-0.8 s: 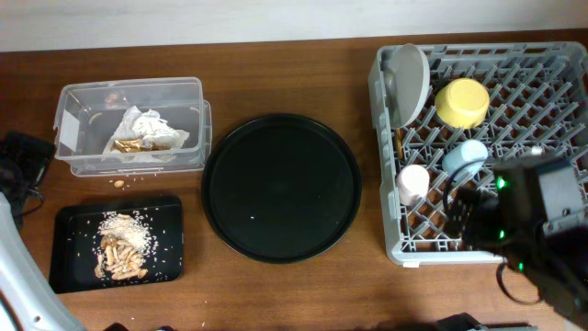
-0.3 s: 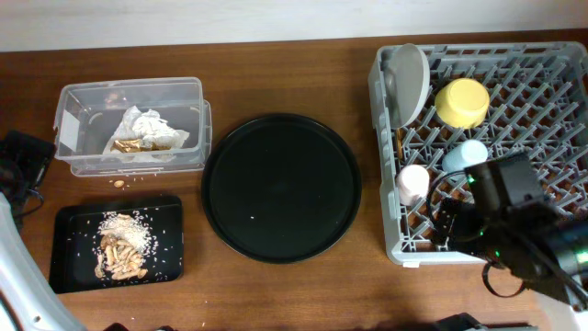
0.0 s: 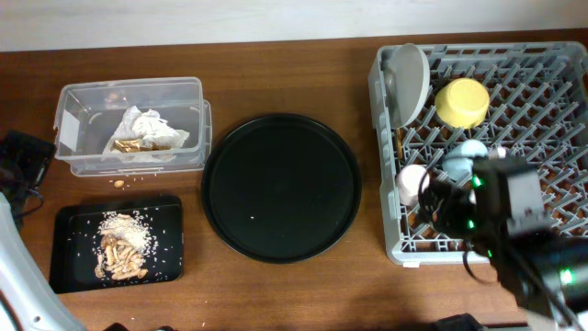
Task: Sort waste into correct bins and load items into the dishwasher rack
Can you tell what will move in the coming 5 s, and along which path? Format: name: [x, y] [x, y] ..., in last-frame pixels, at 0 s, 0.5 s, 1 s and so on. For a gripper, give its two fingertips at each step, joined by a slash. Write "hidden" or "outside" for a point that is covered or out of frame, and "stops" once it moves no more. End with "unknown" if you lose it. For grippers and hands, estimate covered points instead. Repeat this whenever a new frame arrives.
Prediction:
robot's left gripper: [19, 213]/[43, 158] [19, 213]/[44, 158] [19, 213]/[44, 158] [19, 213]/[44, 158] [19, 213]/[44, 158] [19, 213]/[44, 158] [43, 233]/[71, 180] [132, 237]/[169, 202] [144, 216]/[190, 204] [150, 209]/[199, 206] [147, 213]/[197, 210]
robot's right gripper: [424, 192]/[477, 209] [424, 205]/[467, 209] [417, 196]/[461, 196] stops

